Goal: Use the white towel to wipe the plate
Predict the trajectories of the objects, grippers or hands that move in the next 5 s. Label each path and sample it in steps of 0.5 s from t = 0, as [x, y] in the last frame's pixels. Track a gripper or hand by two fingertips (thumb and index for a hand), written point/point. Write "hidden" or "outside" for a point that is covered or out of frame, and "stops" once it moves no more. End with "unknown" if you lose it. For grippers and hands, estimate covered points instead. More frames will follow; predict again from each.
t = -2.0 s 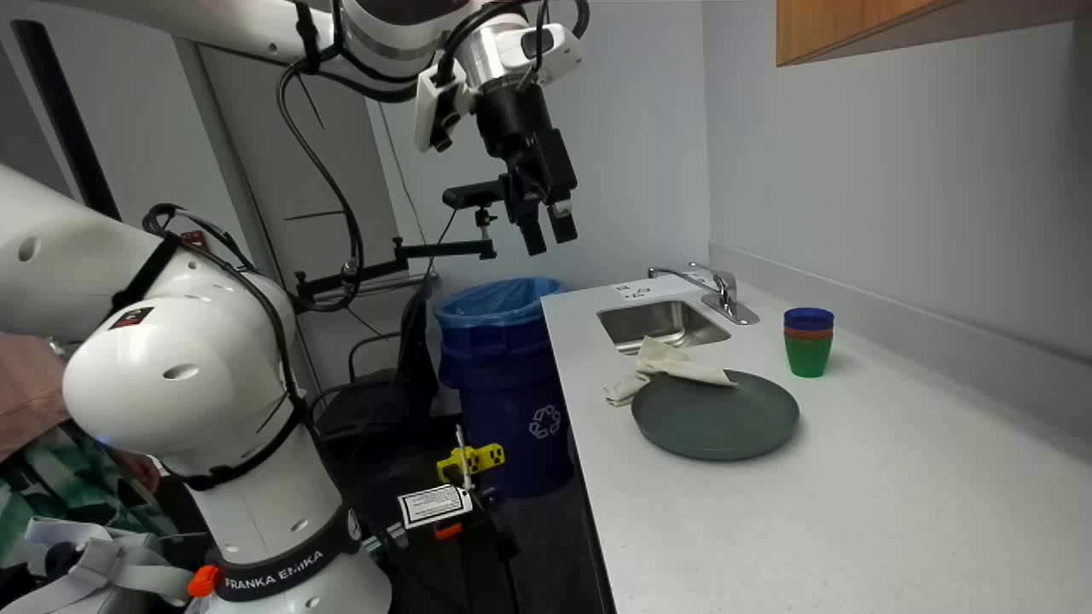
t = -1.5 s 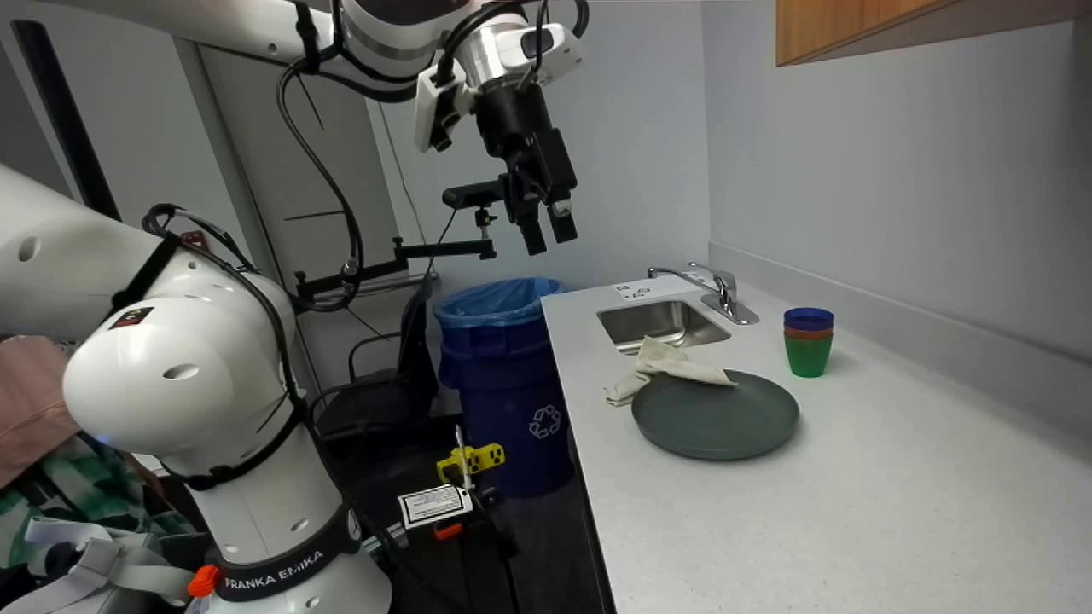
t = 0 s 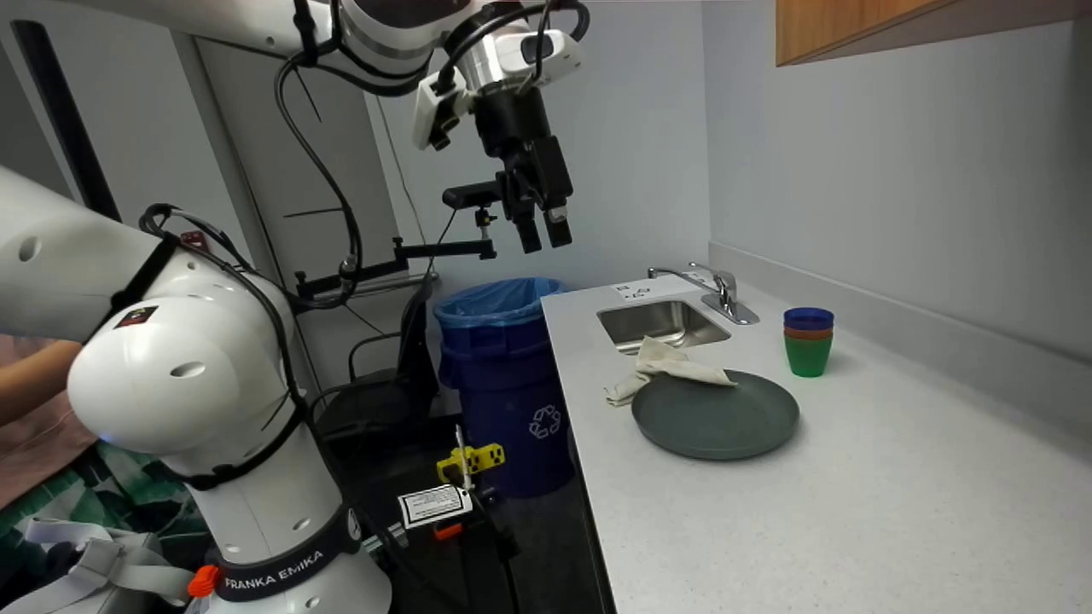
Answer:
gripper: [563, 243]/[537, 251] [644, 224]/[606, 224] [718, 227]/[672, 216] [725, 237]/[680, 223] [724, 238]/[680, 224] [706, 277]/[664, 260] [702, 323]/[662, 307] [685, 339]/[646, 323] [672, 344]/[635, 328] [681, 350]/[644, 334] [679, 377]/[641, 363]

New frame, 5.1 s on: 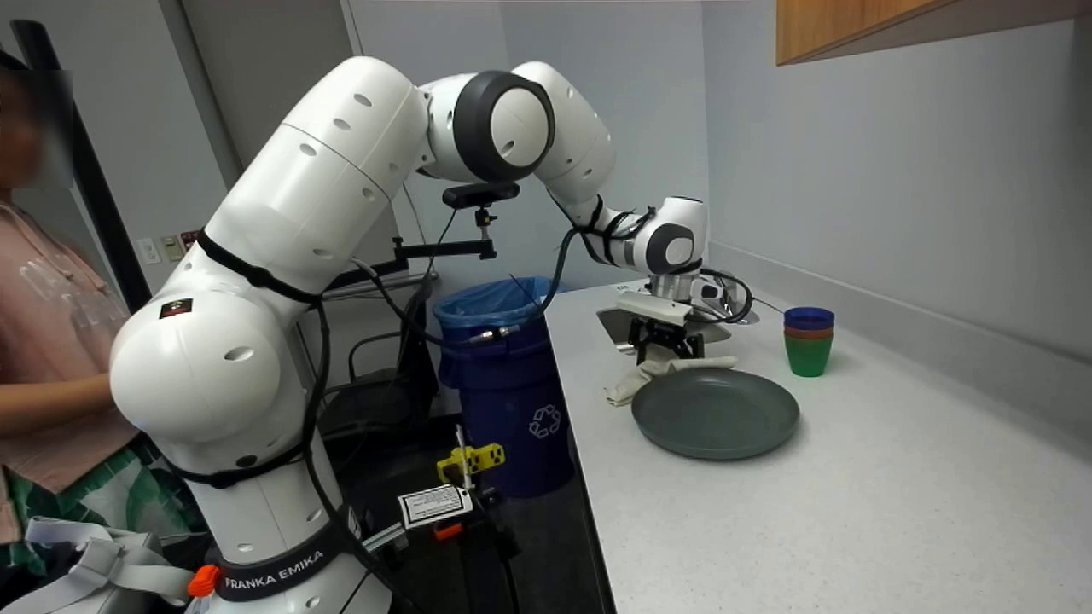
white towel: [662, 372] [663, 370] [658, 367] [662, 364] [678, 363] [706, 360] [687, 371] [677, 386] [709, 397] [720, 401] [707, 395]
dark green plate: [715, 413] [715, 413] [715, 413] [715, 413] [715, 413] [715, 413] [715, 413] [715, 413] [715, 413] [707, 411] [691, 406]
human hand: outside outside [34, 252]/[96, 261] [36, 268]/[93, 276] [39, 290]/[89, 298] [77, 311]/[121, 321] outside outside outside [96, 348]/[133, 362] outside
gripper: [679, 381]/[643, 367] [675, 377]/[658, 371] [670, 364]/[666, 362] [668, 344]/[664, 342] [684, 345]/[679, 342] [716, 344]/[713, 341] [665, 351]/[662, 347] [683, 387]/[680, 383] [725, 401]/[722, 397] [732, 415]/[730, 411] [672, 402]/[670, 399]

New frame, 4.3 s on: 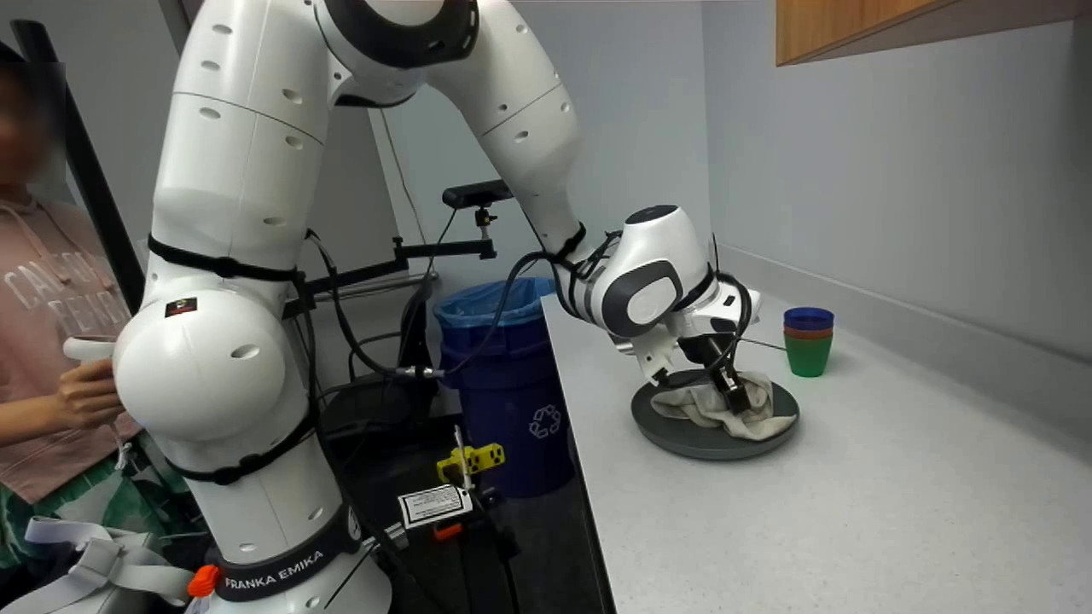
white towel: [725, 404] [713, 398] [701, 391] [697, 386] [689, 387] [676, 397] [685, 403] [686, 396] [662, 382] [668, 398] [696, 395]
dark green plate: [715, 413] [699, 408] [683, 404] [672, 401] stops
human hand: [96, 348]/[133, 362] outside outside outside outside [102, 324]/[130, 339] outside outside [96, 310]/[125, 326] [115, 320]/[142, 335] outside
gripper: [737, 410]/[734, 406] [702, 411]/[699, 407] [680, 399]/[677, 396] [713, 384]/[709, 381] [696, 383]/[693, 380] [678, 404]/[675, 400] [688, 415]/[687, 412] [702, 385]/[700, 383] [663, 373]/[661, 370] [670, 399]/[668, 397] [703, 396]/[701, 393]

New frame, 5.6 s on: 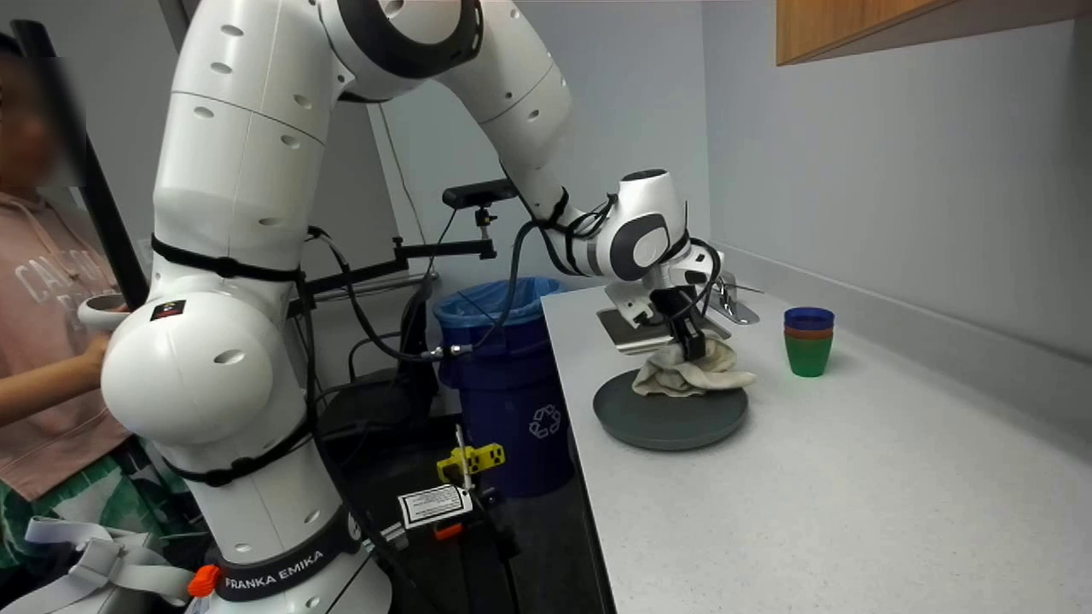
white towel: [689, 368] [681, 379] [693, 392] stops
human hand: [106, 309]/[136, 326] [81, 303]/[120, 318] [75, 287]/[123, 302] [48, 262]/[83, 267] [21, 238]/[44, 232] [4, 229]/[27, 218] [35, 276]/[95, 279] [89, 302]/[130, 314] outside outside outside
gripper: [691, 362]/[689, 359] [681, 380]/[678, 376] [690, 390]/[688, 387] [689, 372]/[682, 362] [667, 346]/[645, 327] [642, 341]/[616, 324] [641, 340]/[615, 323] [640, 337]/[615, 320] [640, 340]/[615, 323] [656, 372]/[632, 356] [677, 384]/[654, 367]

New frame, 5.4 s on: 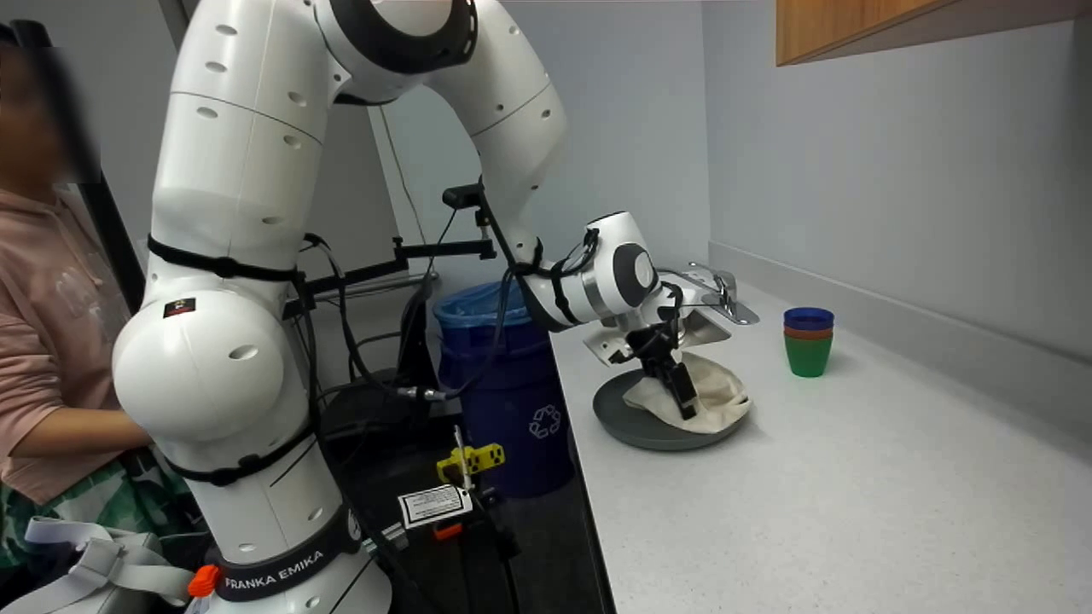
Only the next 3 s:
white towel: [693, 394] [690, 379] [677, 349] [641, 327] [610, 338] [609, 349] [608, 359]
gripper: [688, 415]/[667, 397] [683, 403]/[672, 395] [662, 346]/[659, 344] [627, 320]/[623, 317] [603, 350]/[592, 342] [636, 357]/[611, 341] [669, 349]/[640, 336]

